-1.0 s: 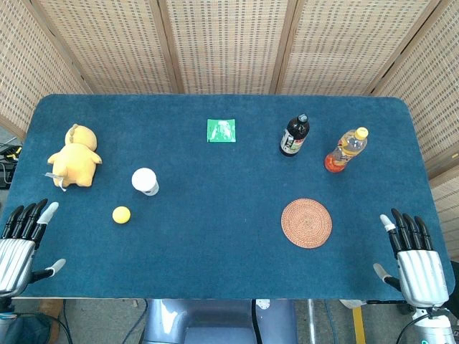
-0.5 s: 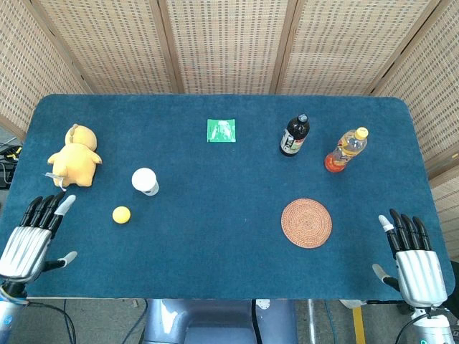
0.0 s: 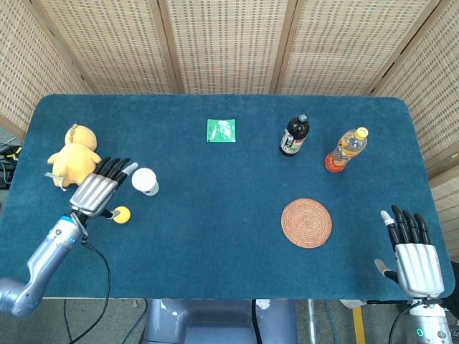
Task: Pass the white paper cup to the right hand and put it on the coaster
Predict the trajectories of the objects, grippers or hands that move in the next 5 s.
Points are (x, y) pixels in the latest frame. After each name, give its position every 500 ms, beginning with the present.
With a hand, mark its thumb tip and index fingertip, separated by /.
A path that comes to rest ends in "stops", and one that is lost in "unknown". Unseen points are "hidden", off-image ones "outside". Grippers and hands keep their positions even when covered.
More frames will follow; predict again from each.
white paper cup: (146, 181) (146, 181) (148, 181) (173, 190) (226, 214) (244, 221) stops
left robot hand: (118, 212)/(136, 164) (134, 198)/(153, 155) (141, 193)/(155, 160) (168, 200)/(182, 173) (220, 222)/(239, 202) (232, 232)/(264, 207) (181, 209)/(208, 168) (95, 206)/(98, 153) (69, 230)/(63, 176) (70, 232)/(65, 177) (73, 233)/(68, 178)
right robot hand: (376, 260)/(382, 211) (380, 258)/(387, 210) (383, 257)/(391, 209) (388, 256)/(397, 209) (396, 255)/(408, 208) (399, 256)/(413, 208) (396, 257)/(409, 208) (376, 254)/(381, 206) (298, 244)/(276, 201) (260, 244)/(232, 208) (252, 240)/(230, 210)

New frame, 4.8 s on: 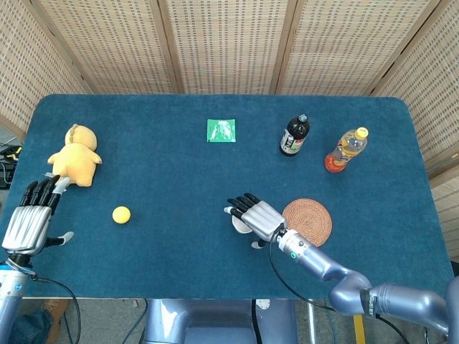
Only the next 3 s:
white paper cup: (245, 220) (247, 224) (290, 221) (308, 220) (308, 218) stops
left robot hand: (73, 234)/(69, 178) (72, 232)/(67, 177) (75, 234)/(73, 179) (78, 235)/(76, 180) (79, 235)/(78, 181) (75, 239)/(73, 183) (72, 242)/(67, 186)
right robot hand: (252, 244)/(225, 209) (251, 234)/(237, 211) (294, 230)/(282, 207) (311, 229)/(301, 206) (312, 231)/(298, 199) (328, 232)/(316, 188) (344, 232)/(338, 183)

